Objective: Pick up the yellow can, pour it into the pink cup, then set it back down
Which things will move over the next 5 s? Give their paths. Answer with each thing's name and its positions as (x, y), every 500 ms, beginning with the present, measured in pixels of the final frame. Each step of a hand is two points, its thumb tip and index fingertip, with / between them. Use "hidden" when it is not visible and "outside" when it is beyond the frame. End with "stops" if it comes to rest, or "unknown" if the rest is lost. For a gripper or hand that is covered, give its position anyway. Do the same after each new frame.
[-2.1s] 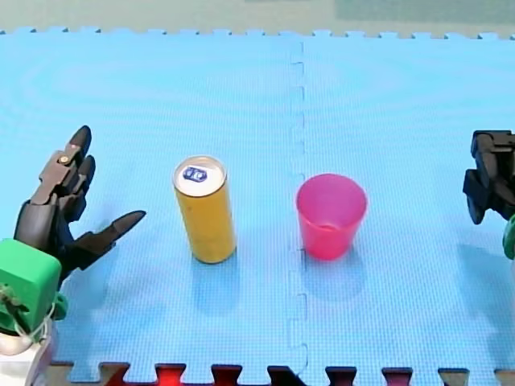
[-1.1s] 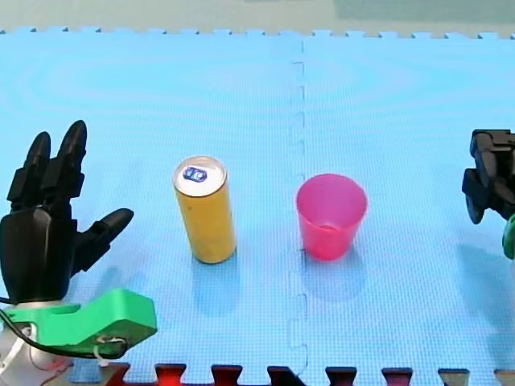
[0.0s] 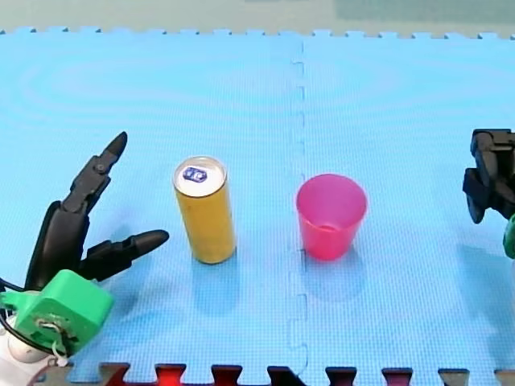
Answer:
left robot hand: (167, 234)/(125, 133) (163, 236)/(140, 140) (159, 237)/(156, 148) (168, 237)/(171, 150) (178, 239)/(179, 151) (199, 239)/(194, 146) (226, 239)/(207, 138) (236, 233)/(210, 132) (235, 223)/(202, 125) (208, 222)/(176, 130) (214, 222)/(185, 132)

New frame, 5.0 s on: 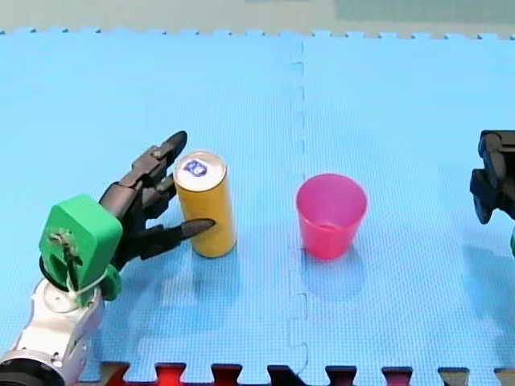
yellow can: (206, 205) (206, 205) (207, 204) (209, 202) (207, 198) (201, 180) (207, 135) (224, 95) (249, 87) (273, 89) (279, 94)
left robot hand: (214, 222)/(185, 132) (225, 224)/(196, 133) (227, 219)/(206, 138) (227, 210)/(217, 145) (224, 200)/(221, 148) (221, 187)/(214, 129) (235, 161)/(225, 85) (257, 133)/(249, 50) (282, 128)/(284, 42) (297, 133)/(313, 47) (295, 137)/(322, 55)
right robot hand: (484, 223)/(484, 154) (483, 225)/(481, 155) (483, 226)/(482, 156) (483, 226)/(482, 157) (483, 226)/(482, 157) (481, 224)/(480, 155) (477, 223)/(476, 154) (472, 221)/(472, 152) (469, 222)/(469, 153) (466, 223)/(465, 154) (464, 224)/(464, 155)

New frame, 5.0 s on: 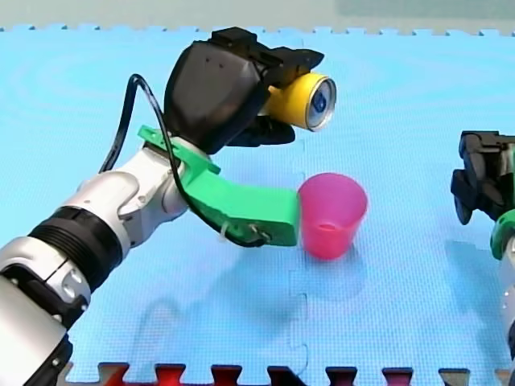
yellow can: (279, 94) (274, 92) (272, 93) (273, 93) (275, 92) (277, 93) (271, 90) (251, 84) (225, 93) (200, 117) (175, 141)
left robot hand: (295, 138)/(323, 55) (287, 136)/(317, 56) (286, 137)/(316, 58) (286, 137)/(317, 58) (288, 136)/(320, 56) (288, 138)/(321, 59) (287, 136)/(315, 55) (279, 126)/(286, 38) (257, 125)/(245, 41) (225, 134)/(206, 67) (192, 143)/(167, 94)

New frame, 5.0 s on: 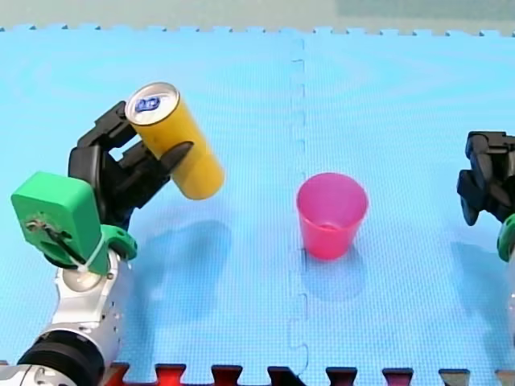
yellow can: (175, 141) (168, 174) (174, 188) (187, 201) (190, 203) (199, 203) (193, 202) stops
left robot hand: (192, 143)/(167, 94) (186, 175)/(166, 127) (194, 189)/(174, 140) (208, 203)/(190, 151) (212, 207)/(194, 153) (226, 228)/(205, 159) (226, 233)/(187, 148) (216, 220)/(178, 135) (174, 222)/(154, 138) (138, 234)/(125, 145) (136, 239)/(121, 148)
right robot hand: (471, 224)/(471, 155) (478, 224)/(477, 155) stops

